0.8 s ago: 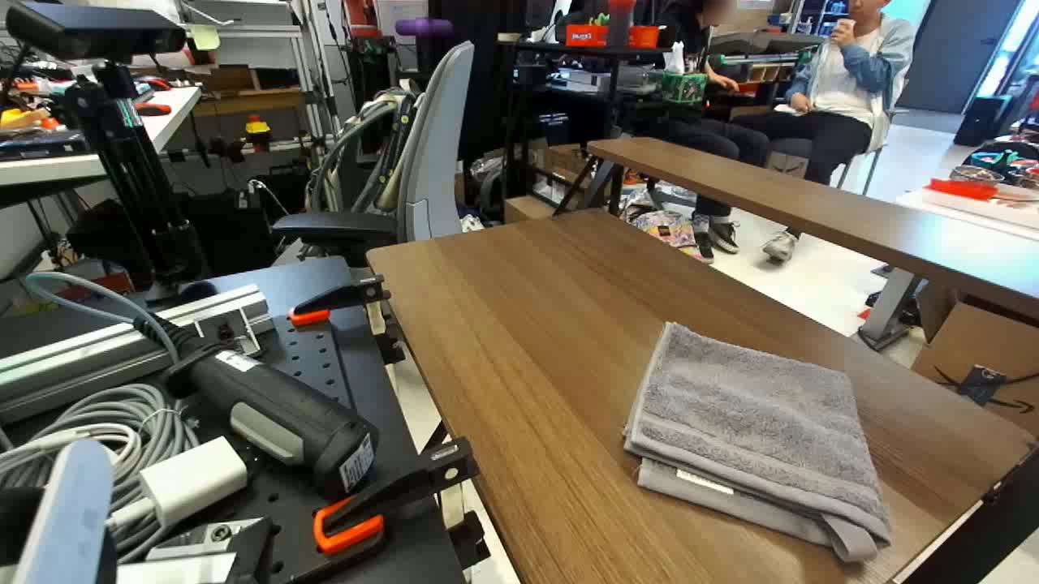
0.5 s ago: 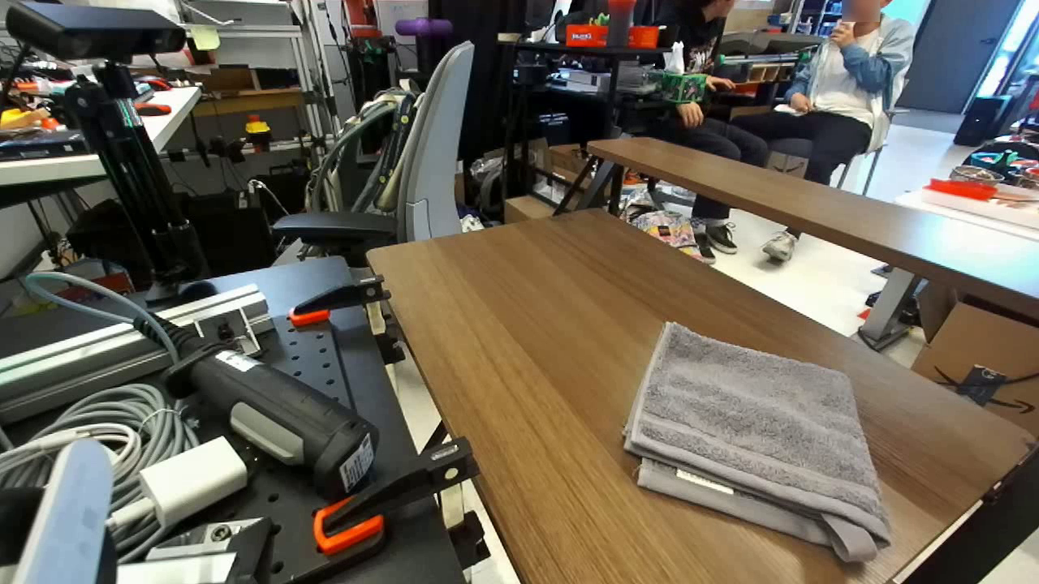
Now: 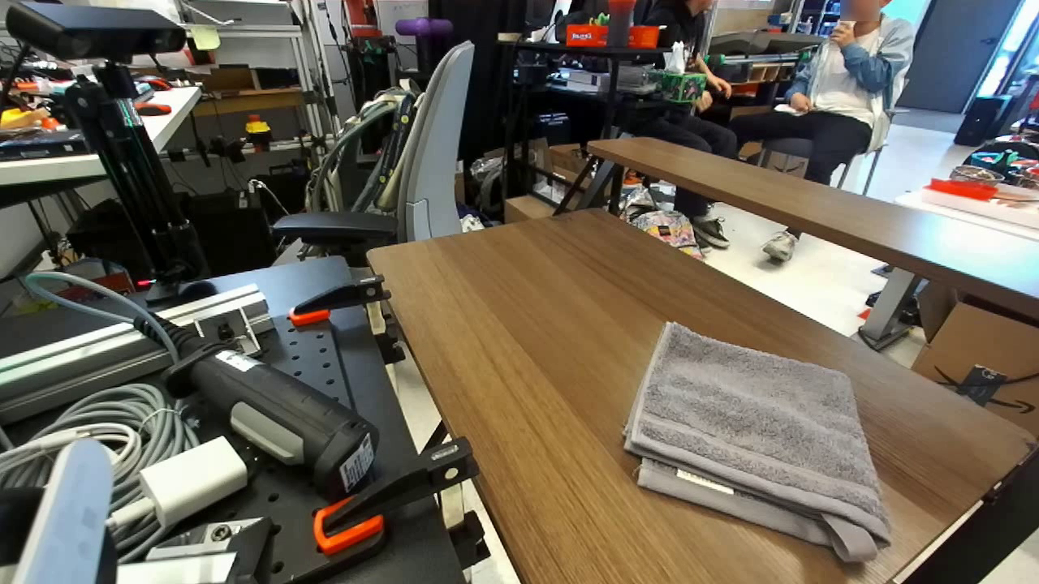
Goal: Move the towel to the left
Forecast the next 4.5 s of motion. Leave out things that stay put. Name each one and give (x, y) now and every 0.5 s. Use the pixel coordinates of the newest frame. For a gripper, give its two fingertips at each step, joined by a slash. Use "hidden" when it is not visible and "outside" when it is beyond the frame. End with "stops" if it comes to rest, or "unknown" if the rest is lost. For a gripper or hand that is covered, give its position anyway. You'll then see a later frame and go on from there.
folded gray towel: (755, 433) (755, 433) (755, 433) (755, 433) (755, 433) (728, 411) (697, 385) (634, 330) (578, 285) (565, 271)
gripper: outside outside (651, 101)/(603, 106) (763, 268)/(712, 236) (767, 388)/(753, 336) (703, 420)/(706, 371) (653, 397)/(657, 355) (593, 340)/(594, 308) (542, 299)/(542, 274) (556, 237)/(551, 219)

